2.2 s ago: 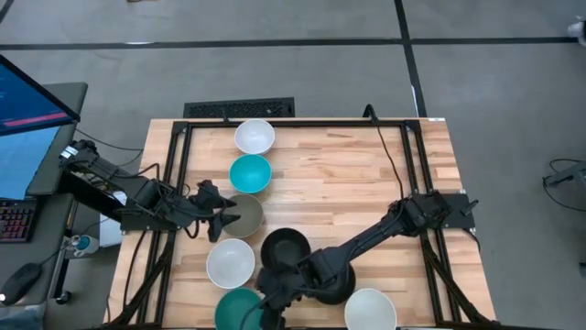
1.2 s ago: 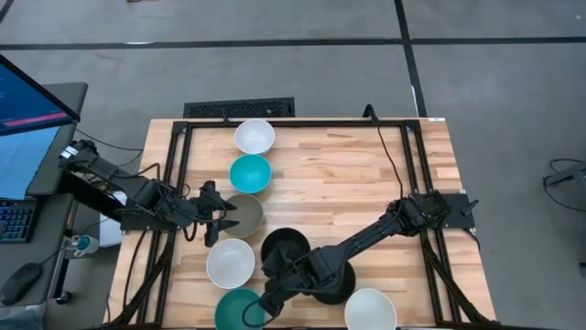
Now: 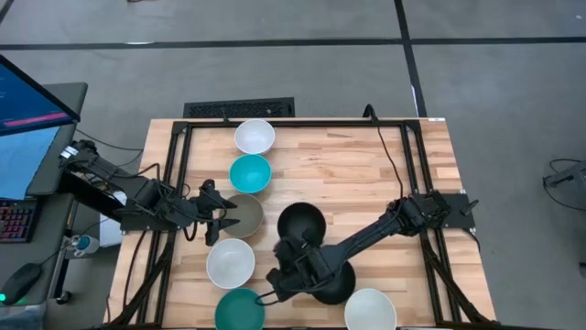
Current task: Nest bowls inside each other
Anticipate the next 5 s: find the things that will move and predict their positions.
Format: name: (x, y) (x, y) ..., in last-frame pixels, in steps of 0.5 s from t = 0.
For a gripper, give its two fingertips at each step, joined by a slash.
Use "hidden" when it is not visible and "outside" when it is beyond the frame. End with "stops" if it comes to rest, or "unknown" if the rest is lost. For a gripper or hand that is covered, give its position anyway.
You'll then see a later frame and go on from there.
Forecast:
robot's left gripper: (238, 207)/(240, 221) (238, 209)/(240, 222) (241, 223)/(240, 237) stops
robot's right gripper: (284, 250)/(284, 250) (267, 243)/(271, 239) (351, 258)/(361, 253) (382, 306)/(399, 300) (387, 304)/(404, 299) (387, 308)/(404, 302) (385, 317)/(402, 311) (380, 320)/(397, 315) (385, 317)/(402, 313) (384, 325)/(401, 320) (382, 319)/(392, 316)

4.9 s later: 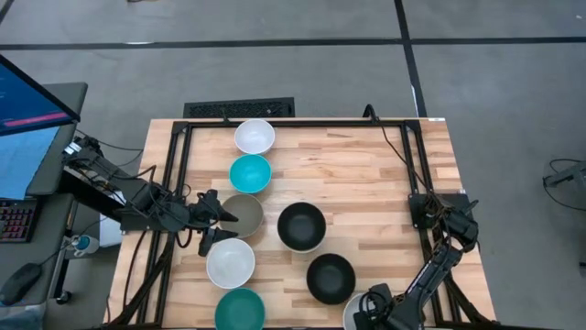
off-white bowl: (369, 317) (365, 317) (368, 304) (326, 247) (312, 242) (298, 237) (300, 231) (303, 225) stops
robot's right gripper: (381, 321)/(394, 317) (384, 317)/(387, 317) (392, 300)/(392, 300) (347, 243)/(348, 243) (317, 222)/(319, 222) (316, 235)/(318, 234) (319, 224)/(322, 223) (321, 218)/(324, 218) (317, 217)/(330, 214) (338, 215)/(350, 212) (346, 266)/(359, 262)

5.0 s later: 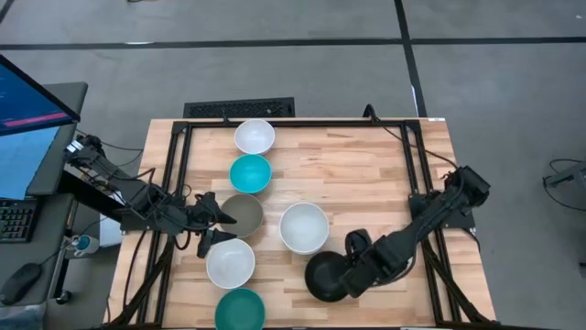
black bowl: (329, 276) (329, 276) (328, 277) (321, 265) (308, 233) (305, 226) stops
robot's left gripper: (237, 223)/(237, 236) (237, 226)/(236, 239) (237, 225)/(236, 238) (237, 225)/(236, 238) (237, 222)/(238, 234) (236, 225)/(236, 238) (236, 225)/(236, 238) (236, 225)/(236, 238) (236, 226)/(235, 239) (238, 223)/(237, 236) (236, 144)/(242, 158)
robot's right gripper: (346, 266)/(359, 262) (342, 270)/(357, 268) (342, 277)/(354, 274) (347, 271)/(349, 271) (328, 230)/(329, 230) (323, 225)/(326, 225) (327, 219)/(330, 219) (325, 219)/(328, 218) (321, 215)/(336, 212) (313, 180)/(331, 176) (310, 172)/(325, 162)

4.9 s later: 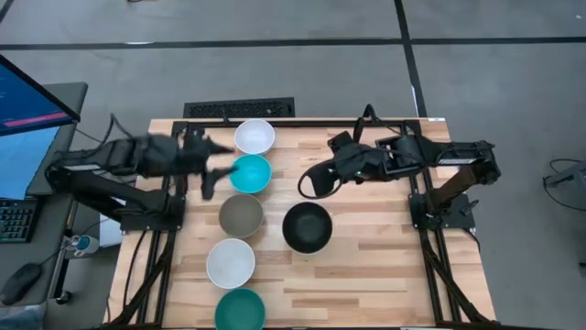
white bowl: (255, 138) (255, 138) (255, 138) (255, 138) (255, 138) (257, 140) (261, 144) (286, 158) (300, 188) (308, 228) (306, 224)
robot's left gripper: (237, 151)/(241, 167) (235, 133)/(244, 139) (238, 126)/(247, 129) (236, 128)/(246, 131) (238, 133)/(246, 136) (241, 135)/(242, 135) (242, 130)/(242, 130) (265, 125)/(265, 125) (288, 173)/(288, 173) (303, 204)/(303, 204) (298, 200)/(298, 201)
robot's right gripper: (307, 174)/(322, 165) (328, 136)/(345, 126) (338, 130)/(355, 121) (340, 132)/(357, 121) (340, 132)/(357, 121) (340, 132)/(357, 121) (340, 132)/(357, 121) (362, 113)/(380, 105) (388, 111)/(406, 103) (383, 129)/(399, 120) (394, 131)/(408, 122)

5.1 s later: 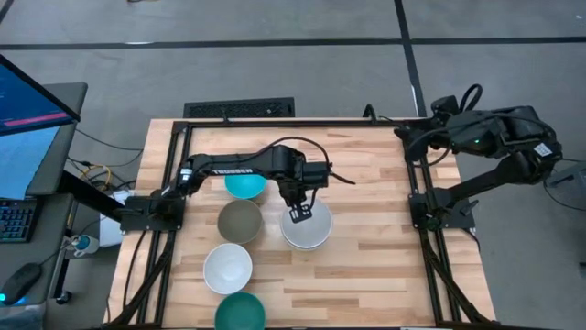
turquoise bowl: (245, 179) (245, 179) (245, 179) (245, 179) (245, 179) (245, 179) (245, 179) (245, 179) (245, 179) (247, 174) (251, 158)
robot's left gripper: (296, 200)/(296, 201) (299, 200)/(299, 202) (296, 200)/(297, 201) (281, 150)/(282, 153) (263, 118)/(268, 124) (232, 140)/(242, 150) (233, 159)/(241, 170) (237, 158)/(244, 168) (232, 165)/(239, 175) (235, 169)/(236, 170) (239, 147)/(239, 148)

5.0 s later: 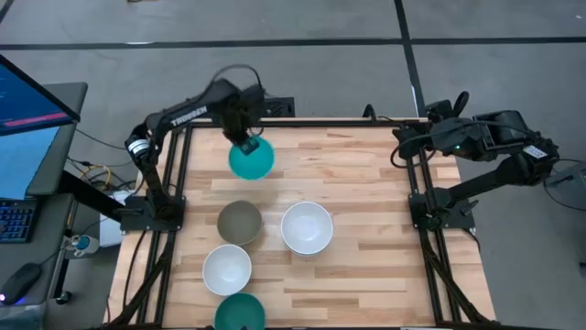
turquoise bowl: (251, 158) (287, 176) (303, 212) (304, 223) stops
robot's left gripper: (239, 147)/(239, 148) (275, 162)/(275, 162) (292, 194)/(292, 194) (290, 209)/(290, 209) (293, 203)/(294, 204) stops
robot's right gripper: (392, 132)/(408, 125) (389, 136)/(406, 129) (389, 140)/(404, 133) (393, 142)/(407, 135) (388, 146)/(402, 138) stops

